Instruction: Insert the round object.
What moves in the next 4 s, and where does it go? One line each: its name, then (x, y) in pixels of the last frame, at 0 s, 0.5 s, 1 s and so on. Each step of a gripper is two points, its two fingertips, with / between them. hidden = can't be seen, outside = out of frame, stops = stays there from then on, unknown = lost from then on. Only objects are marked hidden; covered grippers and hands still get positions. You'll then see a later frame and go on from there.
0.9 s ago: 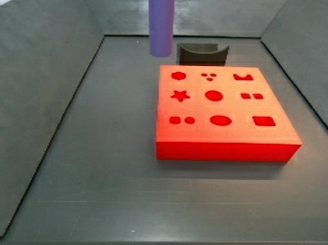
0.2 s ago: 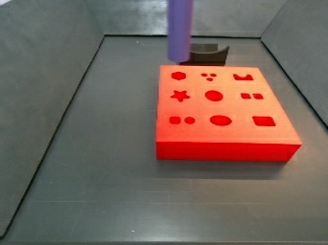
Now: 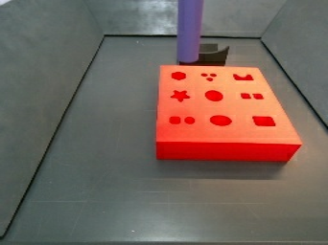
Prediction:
purple cylindrical peg: (190, 30) (204, 35) (220, 39) (236, 42) (243, 43) (235, 48) (227, 53) (219, 58) (215, 71)
red block with shaped holes: (224, 114) (224, 114) (224, 114) (224, 114) (224, 114) (222, 113) (220, 111) (218, 110) (215, 111)
robot gripper: outside outside outside (231, 11)/(258, 9) (239, 16)/(265, 14) (231, 25)/(255, 23) (222, 33)/(245, 32) (213, 41)/(236, 41) (208, 57)/(230, 58)

